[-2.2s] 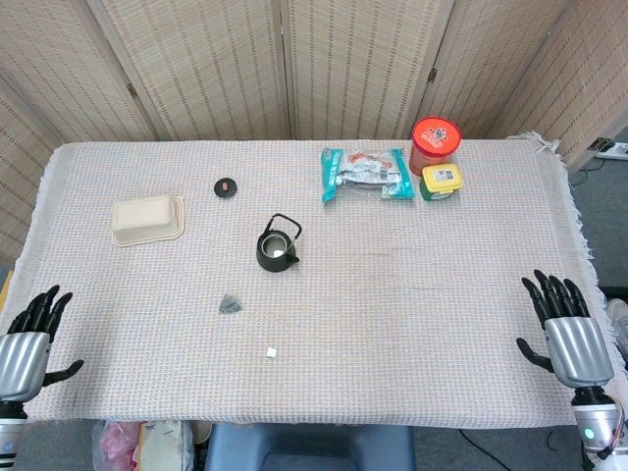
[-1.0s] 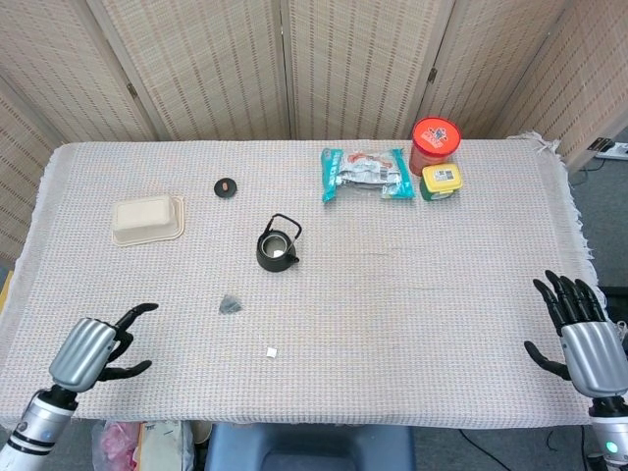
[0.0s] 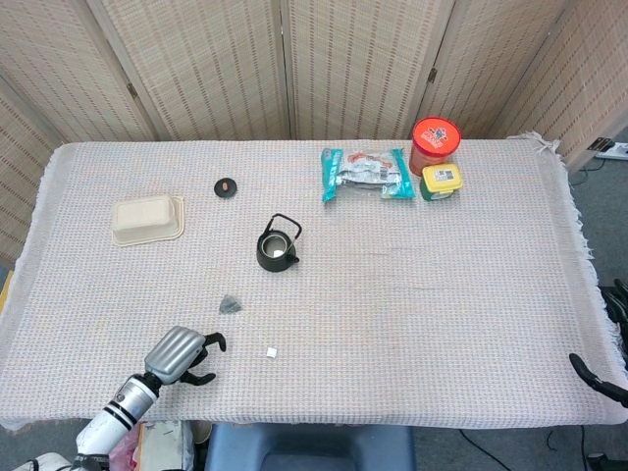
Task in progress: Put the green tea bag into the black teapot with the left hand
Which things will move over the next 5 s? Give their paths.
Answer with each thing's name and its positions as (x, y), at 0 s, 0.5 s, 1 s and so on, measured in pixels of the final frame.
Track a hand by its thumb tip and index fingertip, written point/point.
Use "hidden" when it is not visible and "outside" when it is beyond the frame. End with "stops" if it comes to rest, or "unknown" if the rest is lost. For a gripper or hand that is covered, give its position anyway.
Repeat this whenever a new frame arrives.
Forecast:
left robot hand: (214, 376)/(224, 349) (237, 364)/(248, 339) (254, 360)/(262, 340) (261, 360)/(266, 343) (264, 359)/(270, 342) (270, 360)/(275, 344) (270, 359)/(271, 346) (271, 356)/(274, 344) (272, 355)/(274, 347) (276, 353)/(277, 346) (264, 336)/(265, 330)
right robot hand: (572, 356)/(603, 291) (567, 369)/(592, 304) (578, 375)/(610, 311) (583, 377)/(620, 316) (587, 381)/(626, 320) (593, 383)/(626, 323) (592, 382)/(626, 322) (594, 383)/(626, 323) (595, 384)/(626, 324) (595, 384)/(626, 324) (591, 381)/(626, 320)

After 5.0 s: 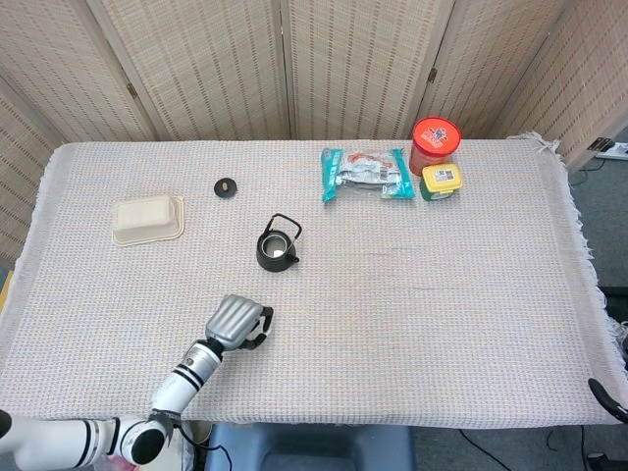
green tea bag: hidden hidden (285, 281) (277, 247) (282, 241) (261, 233) (259, 240) (268, 238) (281, 241) (272, 242) (271, 243)
left robot hand: (264, 336)/(265, 330) (255, 287)/(255, 281) (263, 255)/(265, 249) (274, 227)/(276, 221) (273, 216)/(275, 210) (268, 218)/(270, 212) (281, 223)/(282, 217) (289, 216)/(289, 210) (277, 220)/(278, 214) (239, 219)/(240, 213) (248, 245)/(249, 239)
right robot hand: (591, 381)/(626, 320) (590, 374)/(626, 313) (595, 363)/(626, 302) (601, 348)/(626, 288) (599, 338)/(626, 279) (594, 335)/(626, 276) (603, 340)/(626, 281) (603, 339)/(626, 279) (601, 340)/(626, 280) (594, 340)/(626, 280) (591, 342)/(626, 281)

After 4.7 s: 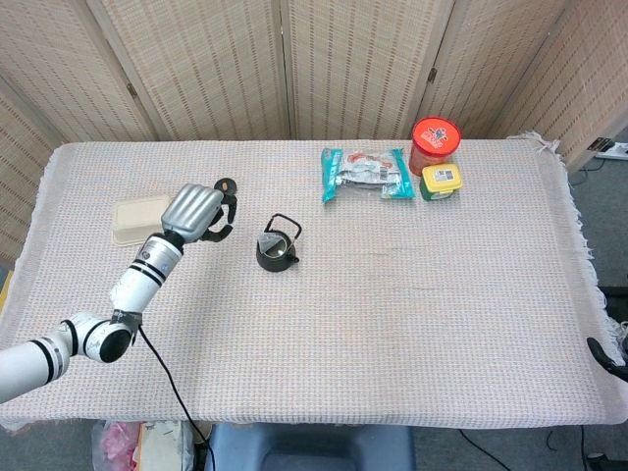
left robot hand: (230, 228)/(231, 222) (260, 257)/(261, 250) (271, 291)/(281, 246) (251, 276)/(260, 234) (255, 278)/(266, 240) (260, 278)/(272, 241) (265, 287)/(274, 251) (265, 284)/(275, 249) (259, 274)/(271, 236) (260, 277)/(272, 240) (262, 280)/(273, 245)
right robot hand: (590, 340)/(626, 280) (592, 343)/(626, 282) (587, 346)/(623, 282) (580, 342)/(613, 278) (576, 340)/(606, 275) (579, 339)/(610, 274) (578, 338)/(609, 273) (575, 341)/(606, 276) (580, 342)/(612, 278) stops

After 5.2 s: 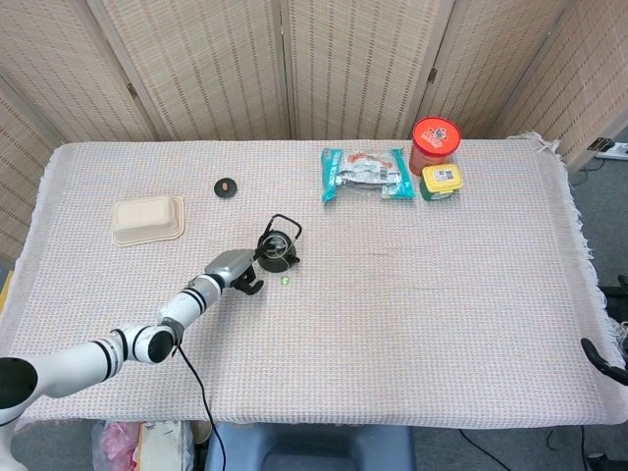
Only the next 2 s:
left robot hand: (262, 282)/(274, 247) (266, 284)/(277, 249) (264, 277)/(276, 238) (192, 286)/(198, 236) (97, 315)/(88, 257)
right robot hand: (584, 340)/(619, 277) (580, 339)/(613, 275) (580, 343)/(613, 279) (570, 349)/(596, 284) (551, 345)/(567, 281)

